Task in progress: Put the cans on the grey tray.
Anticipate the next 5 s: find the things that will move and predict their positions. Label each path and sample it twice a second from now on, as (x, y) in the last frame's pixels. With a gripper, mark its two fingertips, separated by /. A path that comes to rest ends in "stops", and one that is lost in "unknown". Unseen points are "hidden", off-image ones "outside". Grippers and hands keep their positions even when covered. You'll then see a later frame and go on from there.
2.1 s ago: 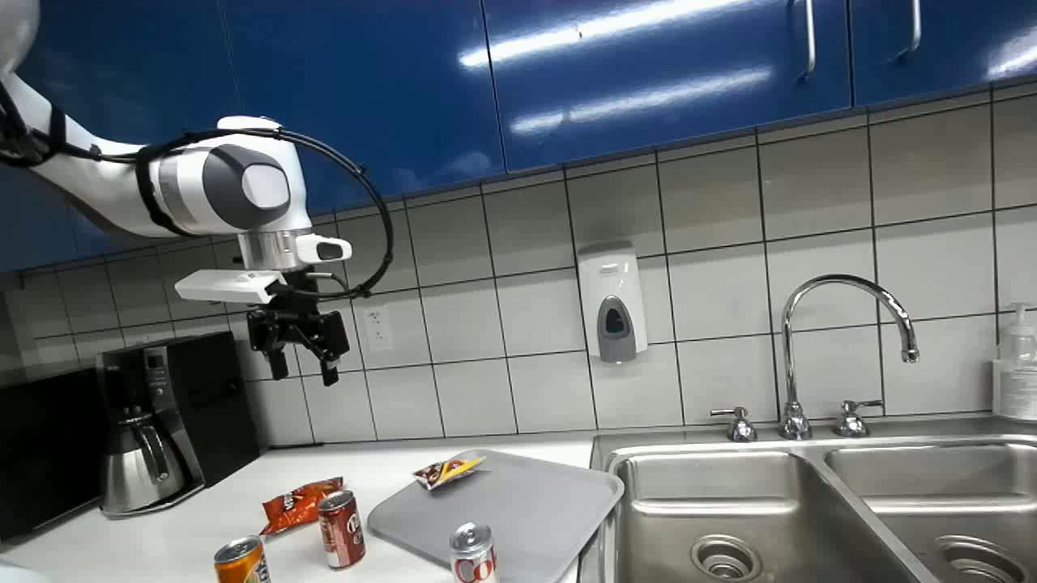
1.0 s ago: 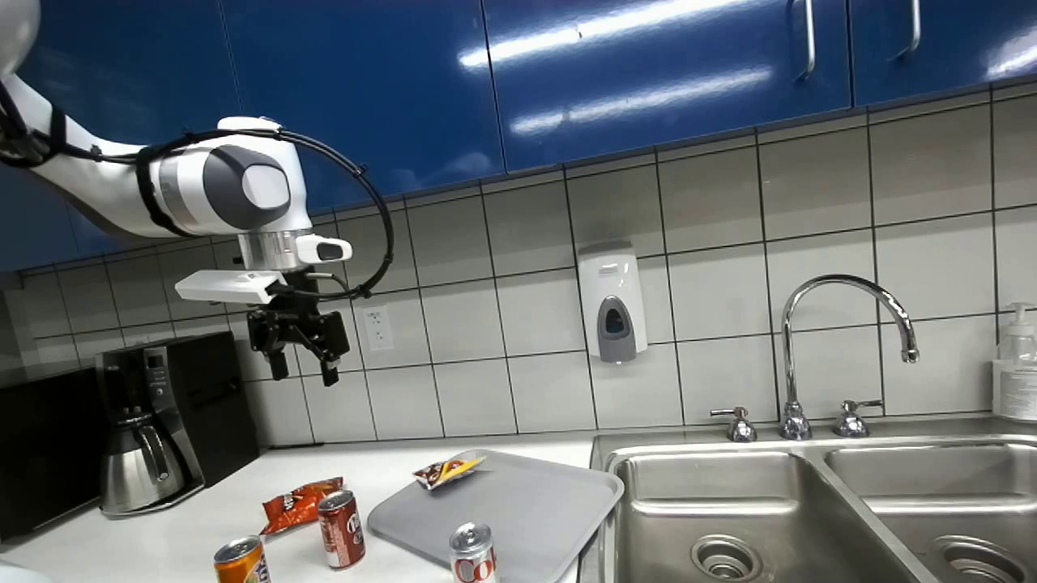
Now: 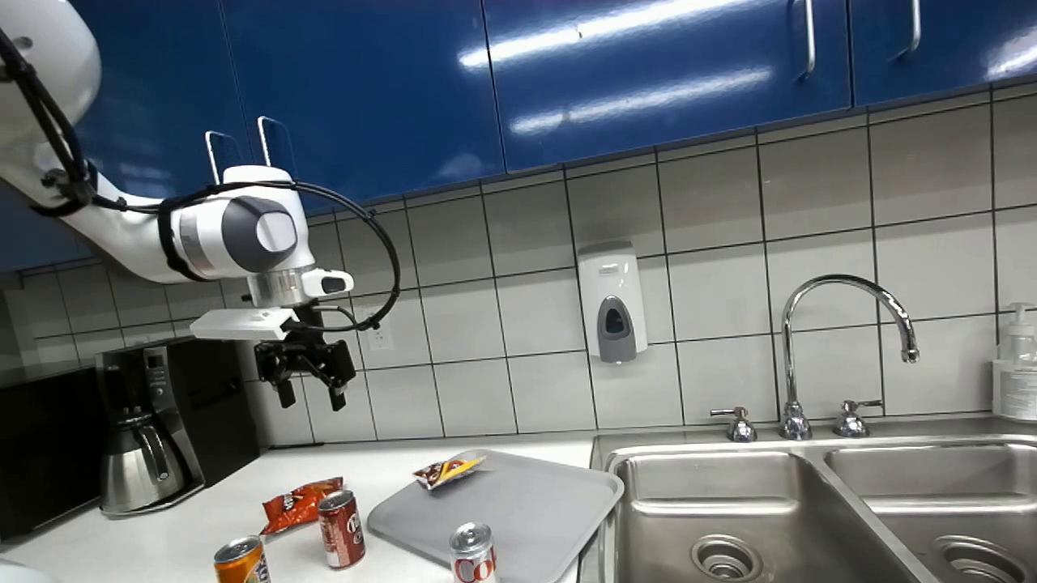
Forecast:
dark red Dr Pepper can: (342, 530) (342, 530) (342, 530) (342, 530) (342, 530) (342, 530) (342, 530) (342, 530) (341, 527) (346, 512) (351, 497)
gripper: (340, 406)/(292, 406) (346, 432)/(298, 433) (351, 451)/(301, 456) (354, 470)/(303, 477) (357, 490)/(307, 498) (360, 502)/(310, 510) (360, 511)/(310, 518) (361, 515)/(313, 522) (358, 521)/(326, 525) (359, 513)/(327, 517) (359, 489)/(328, 493)

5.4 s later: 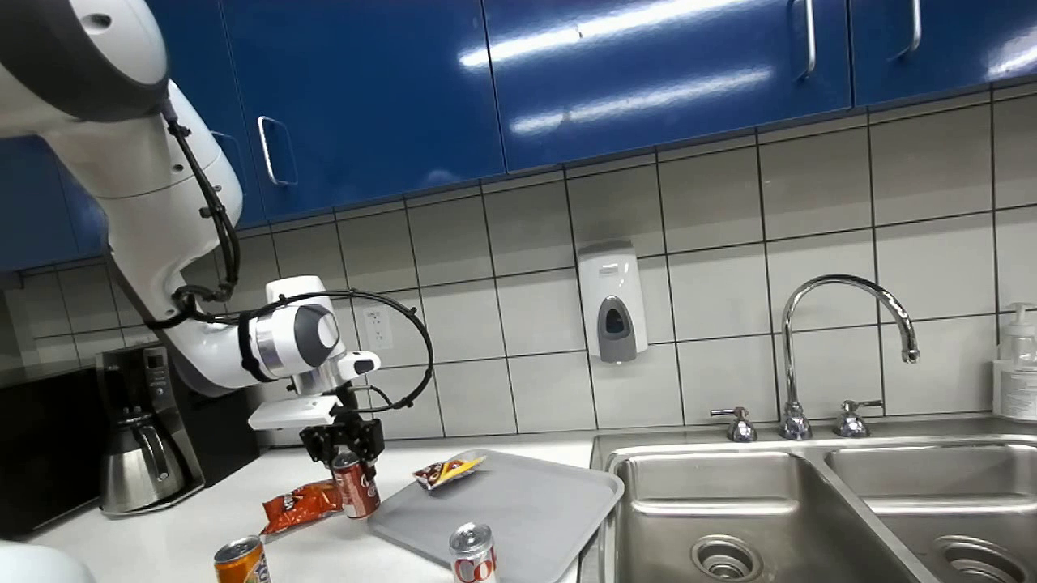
dark red Dr Pepper can: (355, 484) (371, 485) (387, 486) (402, 488) stops
gripper: (372, 477)/(342, 480) (398, 470)/(370, 472) (410, 473)/(383, 475) (415, 479)/(389, 481) (422, 471)/(385, 474) (420, 456)/(383, 459) (404, 433)/(366, 436) (357, 427)/(316, 428) (301, 430)/(257, 430) (290, 430)/(245, 432) (288, 434)/(242, 437)

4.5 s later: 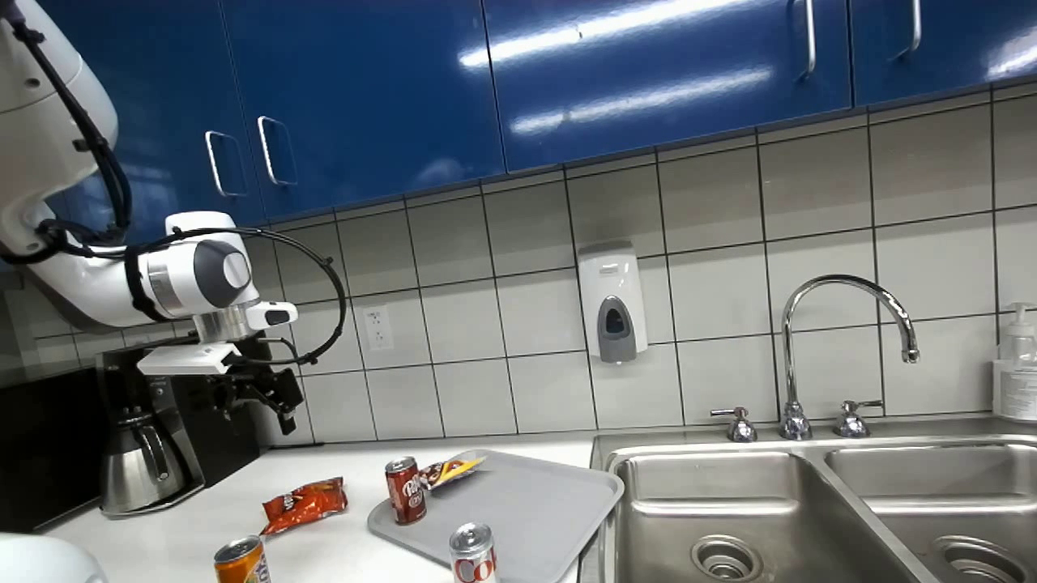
gripper: (290, 430)/(245, 432) (289, 433)/(243, 435) (281, 449)/(237, 456) (283, 479)/(241, 485) (287, 501)/(246, 506) (278, 526)/(236, 527) (271, 543)/(230, 543) (268, 554)/(226, 554) (267, 559)/(224, 559) (265, 566)/(220, 566) (262, 569)/(225, 569)

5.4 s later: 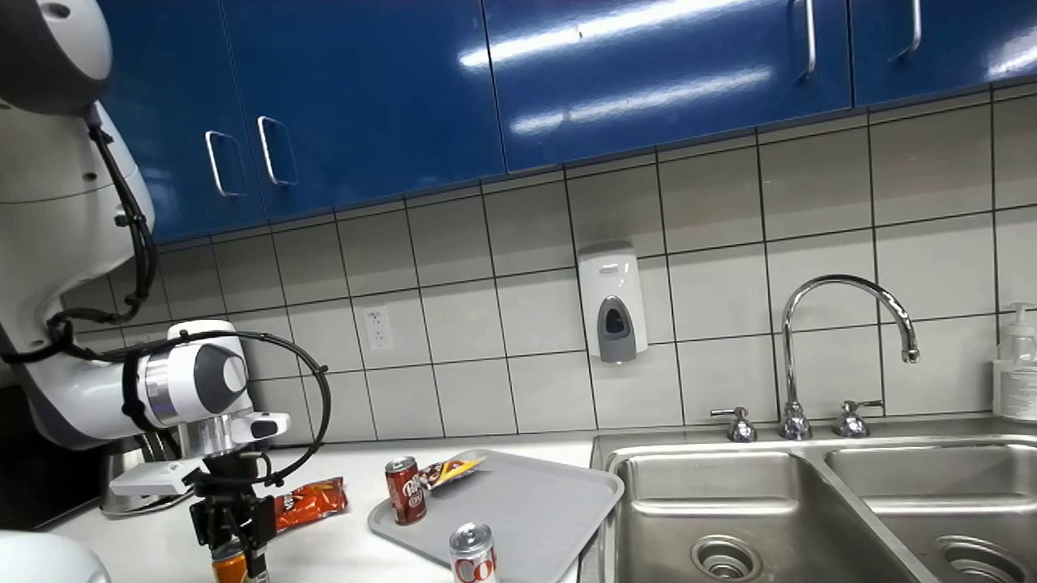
orange Fanta can: (243, 577) (247, 566) (266, 555) (307, 542) (349, 529) (383, 518) (410, 511) (436, 504) (451, 500) stops
gripper: (259, 572)/(229, 572) (260, 566)/(230, 565) (274, 543)/(245, 543) (318, 530)/(291, 530) (366, 518)/(338, 517) (399, 510)/(370, 509) (429, 503)/(400, 502) (455, 497)/(426, 496) (466, 492)/(438, 491) (480, 483)/(439, 482) (482, 478)/(441, 477)

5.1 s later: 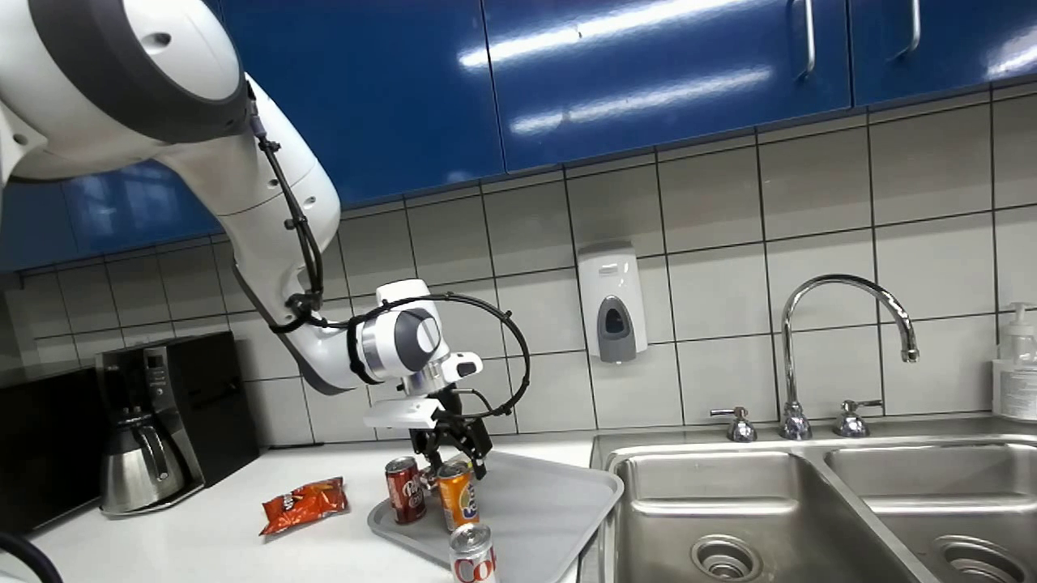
gripper: (482, 476)/(441, 475) (480, 458)/(440, 457) (484, 459)/(442, 458) (488, 465)/(445, 463) (489, 469)/(445, 468) (505, 475)/(461, 474) (516, 483)/(472, 481) (520, 505)/(474, 501) (519, 521)/(472, 516) (517, 535)/(469, 528) (517, 547)/(469, 539)

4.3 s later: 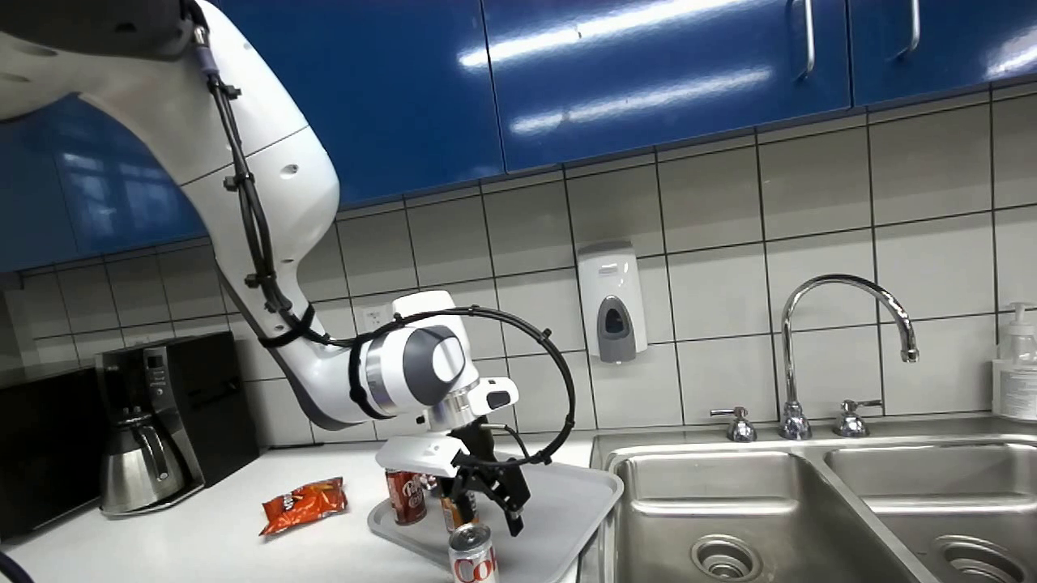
silver Diet Coke can: (475, 565) (475, 565) (475, 565) (475, 565) (475, 565) (475, 565) (475, 565) (475, 565) (475, 565) (475, 548) (478, 528)
gripper: (518, 531)/(470, 524) (516, 543)/(468, 535) (516, 551)/(468, 543) (514, 552)/(465, 542) (508, 552)/(459, 542) (507, 558)/(457, 546) (505, 563)/(455, 550) (497, 570)/(462, 560) (495, 568)/(461, 560) (494, 547)/(460, 541) (497, 518)/(464, 513)

